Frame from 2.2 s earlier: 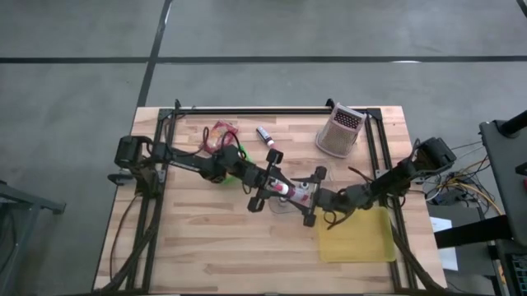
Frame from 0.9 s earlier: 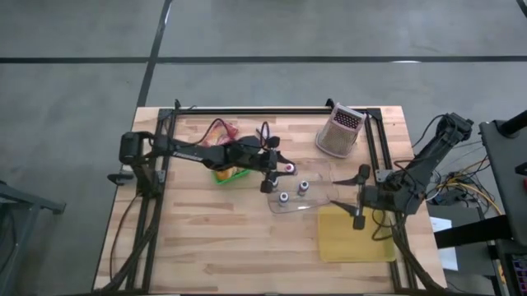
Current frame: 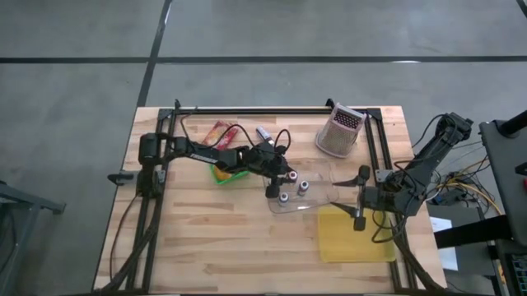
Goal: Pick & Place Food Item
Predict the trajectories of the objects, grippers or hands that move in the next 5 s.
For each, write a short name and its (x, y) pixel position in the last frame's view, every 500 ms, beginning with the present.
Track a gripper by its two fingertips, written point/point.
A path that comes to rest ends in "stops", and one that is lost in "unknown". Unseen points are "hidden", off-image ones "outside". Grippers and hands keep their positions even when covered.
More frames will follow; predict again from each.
robot's left gripper: (296, 174)/(295, 181) (294, 174)/(294, 181) (294, 174)/(293, 181) (294, 175)/(293, 181) (294, 172)/(293, 185) (294, 173)/(293, 185) (296, 176)/(294, 188) (291, 165)/(289, 179) (268, 145)/(267, 158) (262, 140)/(259, 152) (240, 116)/(245, 125)

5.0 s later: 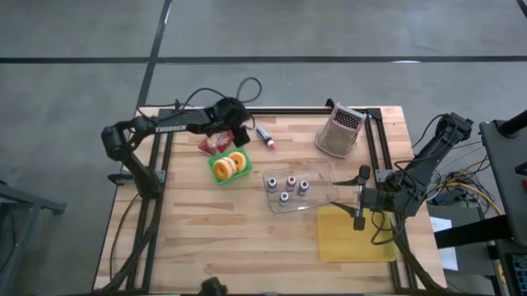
red snack packet: (218, 137) (218, 137) (218, 137) (219, 138) (220, 137) (222, 128) (228, 122) (247, 151) (266, 179) (288, 206) (314, 232)
robot's left gripper: (240, 116)/(245, 125) (220, 120)/(227, 127) (210, 123)/(217, 130) (208, 134)/(215, 140) (211, 139)/(216, 143) (216, 132)/(216, 132) (216, 116)/(216, 116) (242, 144)/(242, 144) (266, 178)/(266, 178) (285, 196)/(285, 196) (315, 221)/(315, 221)
robot's right gripper: (330, 202)/(333, 185) (330, 201)/(333, 184) (330, 201)/(333, 184) (330, 201)/(333, 184) (331, 200)/(333, 184) (331, 200)/(333, 183) (331, 200)/(333, 183) (329, 190)/(333, 174) (329, 158)/(339, 146) (330, 148)/(341, 138) (332, 140)/(344, 130)

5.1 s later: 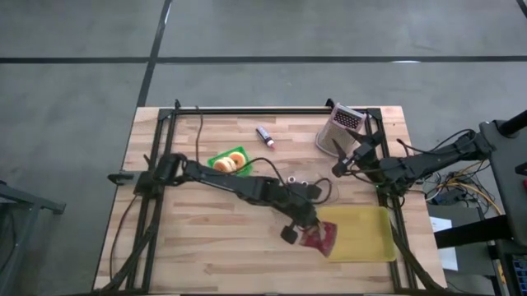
red snack packet: (319, 238) (332, 245) (334, 244) (328, 226) (306, 198) (288, 173) (289, 168) (291, 168) (295, 170) (299, 171) (299, 173)
robot's left gripper: (321, 224)/(321, 224) (336, 232)/(336, 232) (340, 232)/(340, 232) (331, 211)/(331, 211) (307, 183)/(307, 183) (284, 160)/(284, 160) (285, 155)/(285, 155) (287, 156)/(287, 156) (288, 160)/(288, 160) (290, 164)/(290, 164) (291, 165)/(291, 165)
robot's right gripper: (333, 139)/(345, 130) (335, 138)/(347, 128) (335, 138)/(347, 128) (331, 151)/(340, 138) (332, 159)/(340, 145) (322, 183)/(325, 167) (309, 189)/(315, 170) (300, 183)/(307, 166) (299, 178)/(305, 163) (301, 170)/(302, 167) (302, 170)/(302, 169)

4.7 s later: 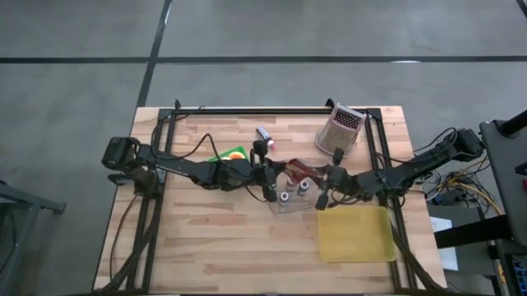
red snack packet: (301, 172) (297, 174) (298, 179) (315, 192) (331, 205) (341, 220) (348, 235) (350, 239) stops
robot's left gripper: (290, 164)/(290, 164) (290, 167)/(290, 167) (277, 165)/(277, 178) (254, 162)/(255, 179) (245, 163)/(246, 180) stops
robot's right gripper: (302, 169)/(302, 168) (301, 171)/(301, 171) (300, 174)/(301, 173) (305, 181)/(305, 181) (328, 196)/(328, 195) (350, 212)/(351, 212) (352, 233)/(352, 232) (351, 234)/(351, 233) (351, 234)/(351, 233) (351, 233)/(351, 233) (353, 237)/(355, 229)

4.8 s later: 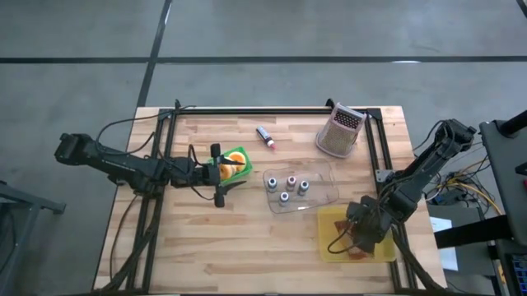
robot's left gripper: (245, 164)/(247, 181) (245, 164)/(247, 181) (245, 164)/(247, 181) (245, 165)/(246, 181) (252, 159)/(253, 173) (260, 140)/(258, 153) (262, 129)/(258, 141) (261, 123)/(256, 134) (263, 126)/(258, 137) (264, 130)/(258, 141) (261, 134)/(257, 140)
robot's right gripper: (352, 233)/(353, 229) (351, 241)/(354, 228) (348, 236)/(353, 222) (335, 226)/(338, 211) (316, 210)/(318, 193) (312, 206)/(314, 190) stops

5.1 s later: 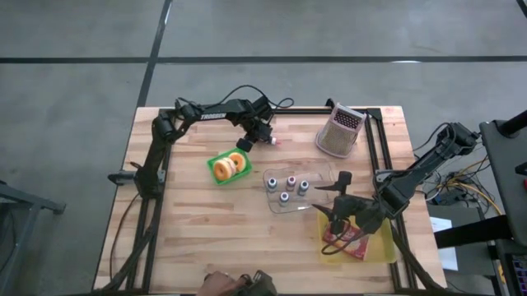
small bottle with pink cap: (268, 138) (270, 130) (280, 122) (278, 127) (266, 148) (264, 164) (267, 171) (270, 176) stops
robot's left gripper: (260, 135)/(258, 140) (262, 129)/(261, 132) (272, 121)/(271, 125) (281, 127)/(281, 131) (267, 153)/(266, 158) (261, 165)/(261, 169) (270, 175)/(270, 179) stops
robot's right gripper: (313, 204)/(315, 188) (313, 204)/(315, 188) (313, 204)/(315, 189) (310, 206)/(312, 190) (296, 194)/(297, 178) (291, 180)/(291, 164) (285, 181)/(284, 166) (282, 179)/(281, 164) (277, 182)/(276, 167) (275, 184)/(274, 170) (271, 184)/(270, 172)

